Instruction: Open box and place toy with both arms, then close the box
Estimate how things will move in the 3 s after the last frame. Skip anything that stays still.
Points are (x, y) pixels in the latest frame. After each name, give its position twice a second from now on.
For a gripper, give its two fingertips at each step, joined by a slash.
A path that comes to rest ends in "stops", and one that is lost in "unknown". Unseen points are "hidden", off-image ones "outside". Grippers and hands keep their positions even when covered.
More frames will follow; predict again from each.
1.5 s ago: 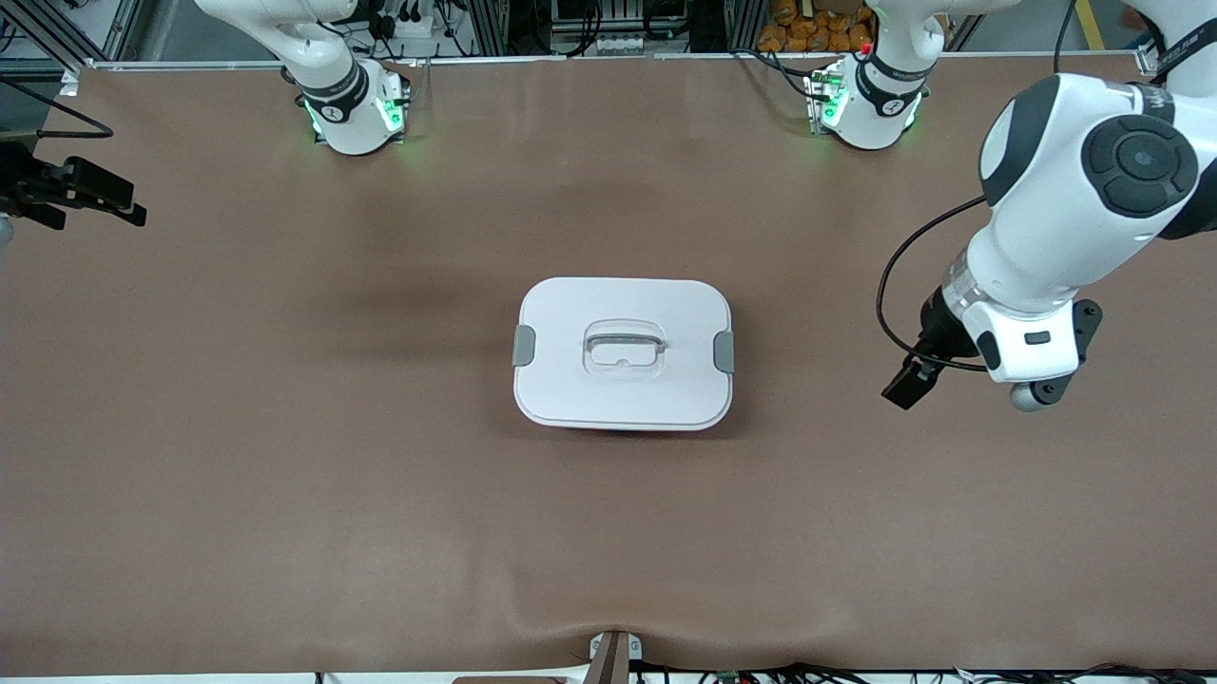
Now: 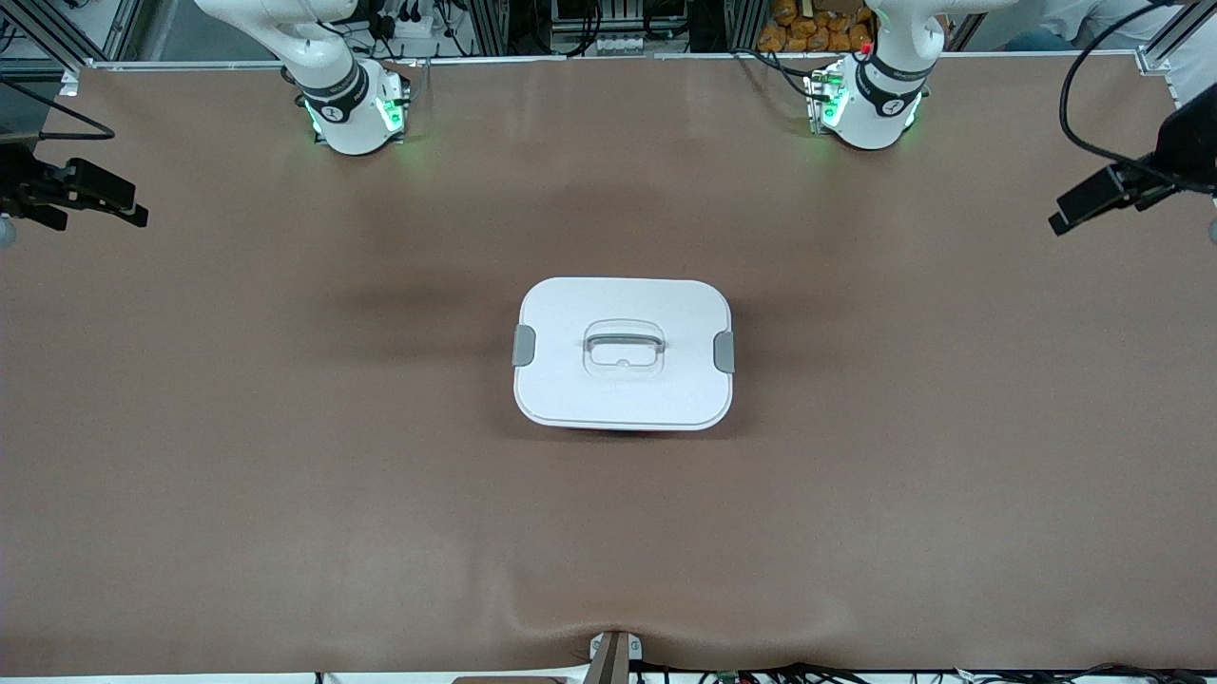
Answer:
robot's left gripper: (1056, 231)/(1131, 208) (1063, 205)/(1143, 192) (1068, 205)/(1149, 196) (1058, 205)/(1140, 198) (1055, 214)/(1136, 207) stops

